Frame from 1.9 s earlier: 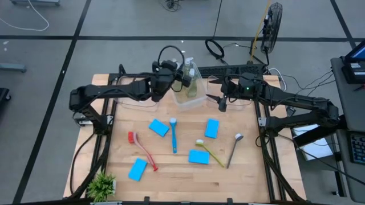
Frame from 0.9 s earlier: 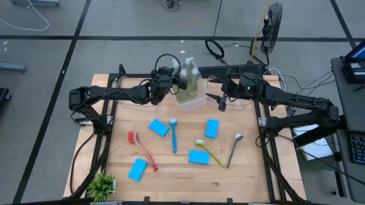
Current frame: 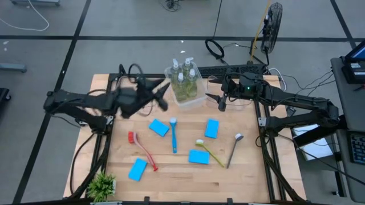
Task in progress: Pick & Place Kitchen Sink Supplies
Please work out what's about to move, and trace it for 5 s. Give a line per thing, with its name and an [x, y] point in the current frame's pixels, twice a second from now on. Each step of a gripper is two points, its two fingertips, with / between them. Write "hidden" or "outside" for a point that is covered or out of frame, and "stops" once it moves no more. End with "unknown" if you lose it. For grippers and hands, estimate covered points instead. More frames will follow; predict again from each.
red dish brush: [143, 149] [143, 149] [143, 149] [143, 149] [143, 149] [144, 149] [145, 142] [145, 134] [152, 119] [167, 107] [184, 102]
blue sponge: [137, 169] [137, 169] [137, 169] [137, 169] [137, 169] [137, 169] [130, 175] [122, 180] stops
robot's left gripper: [166, 78]/[170, 82] [160, 126]/[163, 127] [144, 147]/[148, 146] [138, 150]/[142, 149] [132, 147]/[141, 144] [133, 146]/[142, 142] [134, 139]/[136, 138] [142, 126]/[144, 125] [153, 109]/[155, 109] [168, 96]/[169, 97] [186, 92]/[187, 93]
robot's right gripper: [206, 93]/[209, 82] [206, 93]/[209, 82] [206, 93]/[209, 82] [206, 93]/[209, 82] [206, 94]/[209, 83] [206, 94]/[209, 82] [206, 94]/[209, 82] [206, 94]/[209, 83] [204, 102]/[206, 90] [207, 118]/[203, 108] [203, 122]/[198, 113]

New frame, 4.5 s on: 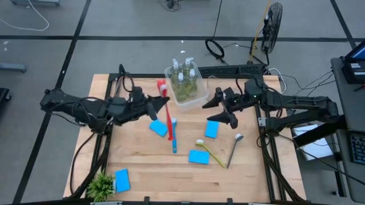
red dish brush: [167, 107] [184, 102] [191, 99] [192, 98] [192, 98] [192, 98] [207, 90] [226, 81] [231, 80] [233, 85] [234, 88]
robot's left gripper: [168, 96]/[169, 97] [186, 92]/[187, 93] [195, 89]/[196, 90] [195, 86]/[196, 88] [195, 86]/[196, 87] [195, 87]/[196, 88] [193, 85]/[195, 90] [177, 86]/[181, 95] [175, 92]/[180, 100] stops
robot's right gripper: [207, 118]/[203, 108] [203, 122]/[198, 113] [198, 120]/[194, 110] [198, 120]/[194, 110] [192, 118]/[189, 110] [190, 112]/[190, 111] [192, 108]/[192, 107] [225, 92]/[225, 90] [233, 91]/[234, 89] [240, 93]/[241, 91] [246, 94]/[246, 92]

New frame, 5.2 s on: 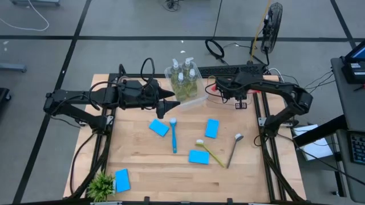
red dish brush: [234, 89] [233, 91] [231, 94] stops
robot's left gripper: [176, 94]/[180, 102] [175, 94]/[180, 103] [175, 94]/[179, 103] [175, 94]/[180, 103] [175, 94]/[180, 102] [173, 99]/[178, 106] [172, 113]/[180, 118] [168, 123]/[178, 126] [171, 124]/[181, 127] [173, 124]/[179, 125] [176, 123]/[177, 123]
robot's right gripper: [244, 94]/[244, 92] [241, 96]/[241, 94] [242, 99]/[241, 96] [244, 99]/[243, 97] [243, 100]/[242, 95] [252, 101]/[252, 95] [237, 109]/[240, 103] [237, 107]/[240, 102] [236, 107]/[239, 101] stops

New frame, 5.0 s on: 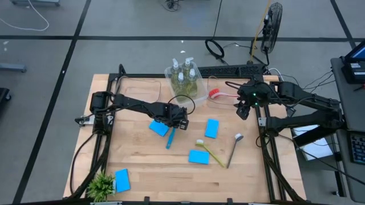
blue dish brush: [173, 132] [177, 134] [187, 122] [197, 110] [201, 105] stops
robot's left gripper: [176, 123]/[177, 123] [180, 125]/[181, 125] [197, 112]/[198, 113] [202, 97]/[202, 97] stops
robot's right gripper: [234, 105]/[237, 100] [234, 105]/[237, 100] [223, 118]/[223, 113] [208, 117]/[207, 112] [204, 118]/[202, 111] [201, 117]/[198, 110] [199, 114]/[198, 111] [199, 112]/[199, 112] [199, 112]/[198, 109] [199, 112]/[198, 106] [196, 107]/[195, 103]

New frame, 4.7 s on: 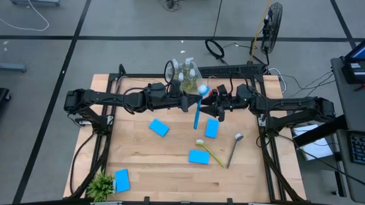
blue dish brush: [199, 105] [199, 103] [199, 102] [211, 95] [225, 86] [230, 90] [229, 94] [229, 100] [229, 104] stops
robot's left gripper: [201, 96]/[202, 97] [200, 95]/[201, 96] [201, 96]/[201, 96] [201, 99]/[201, 100] [200, 100]/[200, 102] [199, 102]/[200, 103] [196, 99]/[197, 101] [181, 88]/[182, 90] [178, 88]/[179, 90] [178, 90]/[179, 92] [178, 91]/[178, 93]
robot's right gripper: [198, 108]/[197, 103] [196, 105]/[195, 103] [196, 104]/[196, 103] [212, 95]/[212, 95] [228, 85]/[228, 84] [230, 92]/[230, 92] [229, 96]/[229, 96] [232, 101]/[232, 101] [233, 105]/[233, 103] [232, 102]/[233, 97] [234, 107]/[236, 105]

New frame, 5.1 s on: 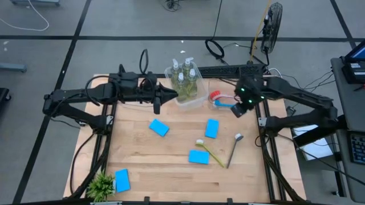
gray dish brush: [234, 149] [234, 149] [234, 149] [234, 149] [235, 150] [239, 150] [227, 150] [228, 136] [229, 126] [236, 102] [244, 88]
robot's left gripper: [178, 92]/[178, 94] [175, 97]/[176, 99] [174, 99]/[175, 102] [167, 100]/[167, 103] [167, 100]/[167, 103] [167, 100]/[167, 102] [167, 100]/[167, 102] [167, 100]/[167, 102] [167, 101]/[167, 104] [167, 101]/[167, 103] [167, 97]/[168, 100]
robot's right gripper: [236, 112]/[238, 111] [245, 127]/[248, 126] [237, 138]/[245, 136] [230, 145]/[237, 145] [235, 147]/[240, 147] [237, 147]/[239, 147] [224, 147]/[224, 147] [225, 133]/[225, 133] [223, 123]/[223, 123] [236, 99]/[236, 99] [236, 85]/[237, 84]

